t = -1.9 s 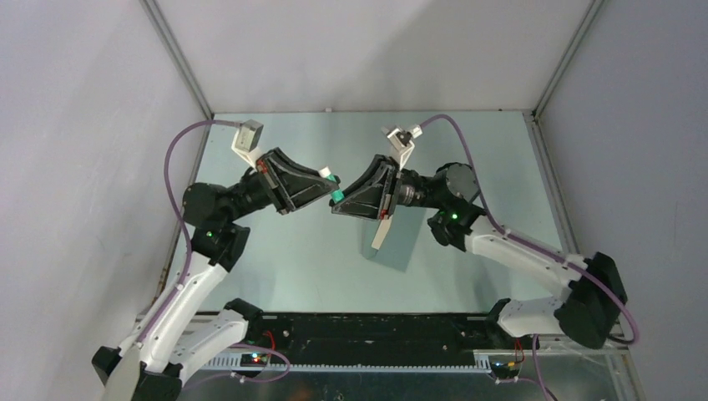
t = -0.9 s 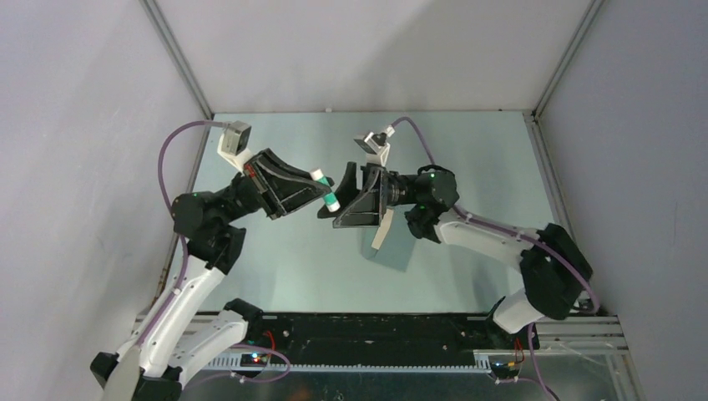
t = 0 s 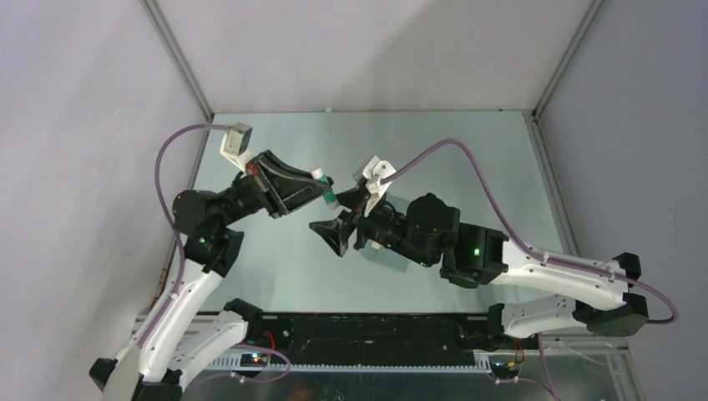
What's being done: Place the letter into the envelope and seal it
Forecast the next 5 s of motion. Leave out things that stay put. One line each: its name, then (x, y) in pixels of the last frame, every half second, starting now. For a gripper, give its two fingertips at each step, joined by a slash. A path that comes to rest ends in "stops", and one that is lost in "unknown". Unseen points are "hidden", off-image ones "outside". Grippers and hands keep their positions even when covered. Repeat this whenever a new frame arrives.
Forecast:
green and white glue stick: (325, 189) (324, 189) (324, 189) (323, 190) (322, 190) (322, 191) (322, 191) (321, 190) (323, 191) (321, 195) (313, 220)
robot's left gripper: (331, 181)/(331, 182) (330, 182)/(330, 183) (330, 182)/(329, 183) (329, 182)/(329, 183) (328, 182)/(328, 183) (328, 184)/(328, 185) (329, 185)/(329, 186) (328, 184)/(328, 185) (329, 184)/(329, 185) (327, 188)/(327, 189) (321, 214)/(320, 215)
robot's right gripper: (310, 221)/(331, 197) (322, 208)/(333, 197) (321, 209)/(332, 197) (320, 209)/(329, 198) (322, 204)/(324, 201) (320, 211)/(322, 207) (320, 214)/(320, 210) (321, 213)/(318, 211) (325, 214)/(321, 212) (332, 212)/(321, 207) (357, 215)/(348, 196)

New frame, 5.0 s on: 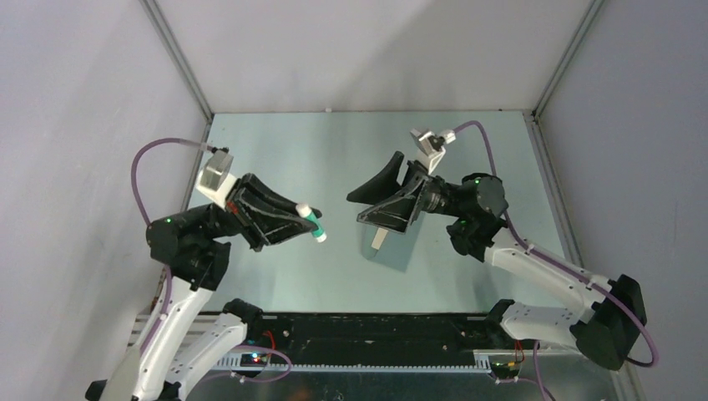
green and white glue stick: (312, 223) (312, 227) (316, 199) (320, 185) (319, 185) (318, 186) stops
robot's left gripper: (320, 216)/(320, 217) (320, 221)/(320, 223) (321, 196)/(321, 197) (327, 178)/(327, 179) (326, 179)/(326, 180) (325, 179)/(325, 180) (324, 180)/(324, 180) (323, 181)/(324, 182) stops
robot's right gripper: (356, 215)/(347, 196) (326, 225)/(314, 212) (330, 226)/(330, 203) (304, 227)/(323, 200) (312, 212)/(322, 200) (309, 212)/(322, 196) (311, 207)/(320, 197) (314, 206)/(316, 202) (316, 211)/(317, 206) (313, 216)/(311, 212) (319, 216)/(316, 213)

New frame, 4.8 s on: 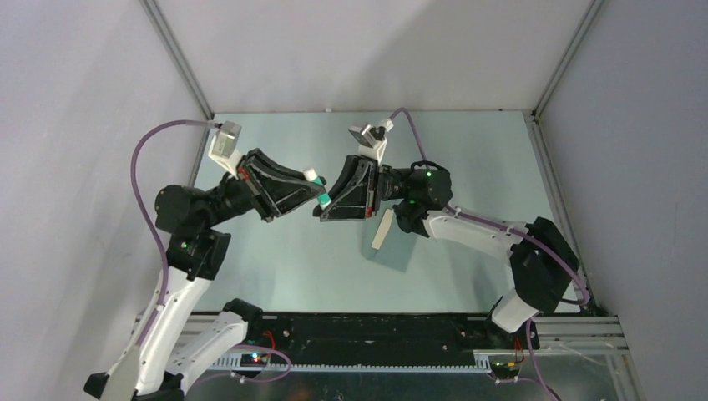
robot's right gripper: (318, 213)/(314, 211) (328, 218)/(313, 210) (325, 226)/(327, 200) (307, 223)/(319, 200) (307, 210)/(312, 199) (307, 214)/(314, 201) (308, 212)/(312, 205) (315, 218)/(314, 212) (315, 222)/(309, 216) (344, 217)/(336, 199) (325, 199)/(323, 188)

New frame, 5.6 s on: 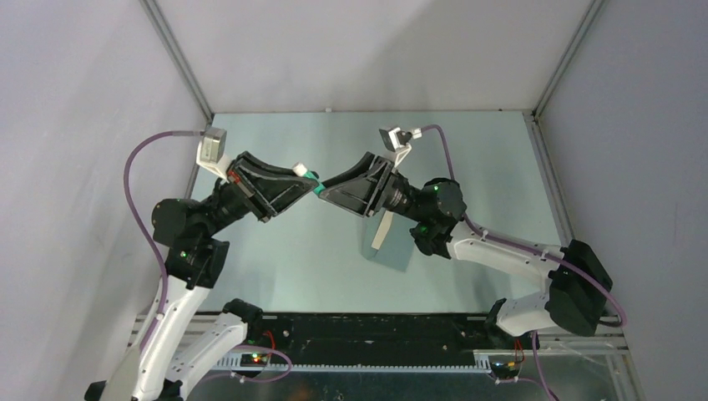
green and white glue stick: (312, 183) (311, 184) (310, 184) (310, 185) (310, 186) (329, 180) (396, 171) (419, 222) (407, 214) (402, 216) (400, 220)
robot's left gripper: (319, 175)/(318, 176) (318, 176)/(318, 177) (317, 176)/(317, 177) (317, 177)/(317, 178) (317, 178)/(317, 179) (320, 170)/(322, 188) (318, 172)/(328, 180) (335, 203)/(354, 195) (335, 219)/(357, 211) (344, 217)/(359, 213) (380, 237)/(385, 231)
robot's right gripper: (319, 190)/(315, 185) (320, 188)/(314, 183) (317, 189)/(312, 186) (313, 190)/(310, 187) (313, 191)/(310, 189) (327, 185)/(326, 183) (402, 171)/(406, 171) (415, 234)/(421, 233) (402, 221)/(408, 220) (401, 222)/(407, 221) (396, 226)/(402, 225)

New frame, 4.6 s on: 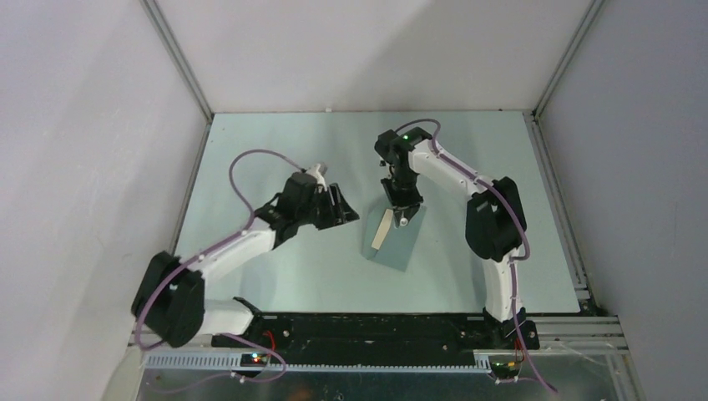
robot's left gripper: (344, 220)/(357, 217) (385, 239)/(388, 234) (384, 239)/(385, 235) (377, 246)/(380, 242) (377, 242)/(380, 240) (377, 242)/(379, 240) (377, 242)/(379, 240) (377, 242)/(379, 240) (371, 243)/(375, 240) (357, 222)/(367, 223) (338, 198)/(353, 210)

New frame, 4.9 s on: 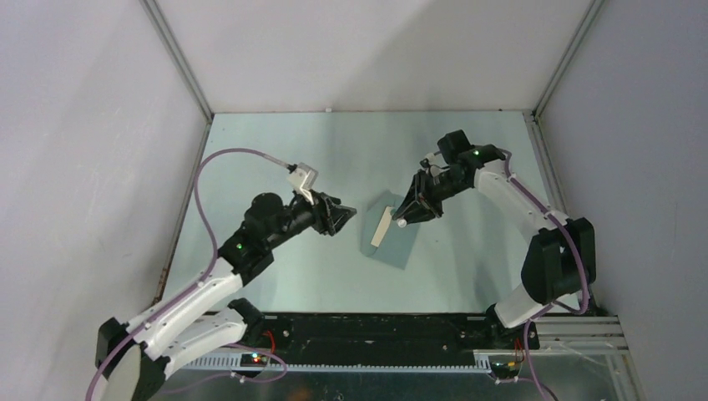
green and white glue stick: (399, 219) (398, 214) (398, 210) (389, 215) (382, 220) (380, 220) (379, 222) (374, 221) (365, 205) (372, 199) (377, 204)
robot's left gripper: (341, 200)/(355, 209) (353, 206)/(368, 226) (361, 207)/(375, 232) (367, 208)/(381, 237) (371, 206)/(383, 230) (374, 211)/(382, 227) (380, 223)/(380, 224) (378, 228)/(378, 228) (365, 208)/(365, 208) (370, 199)/(370, 199) (381, 208)/(381, 208)
robot's right gripper: (394, 218)/(399, 223) (396, 211)/(398, 218) (394, 206)/(396, 212) (385, 213)/(387, 219) (377, 220)/(379, 226) (376, 220)/(378, 227) (375, 223)/(378, 230) (386, 197)/(390, 219) (415, 207)/(425, 213) (411, 218)/(412, 218) (409, 206)/(426, 199)

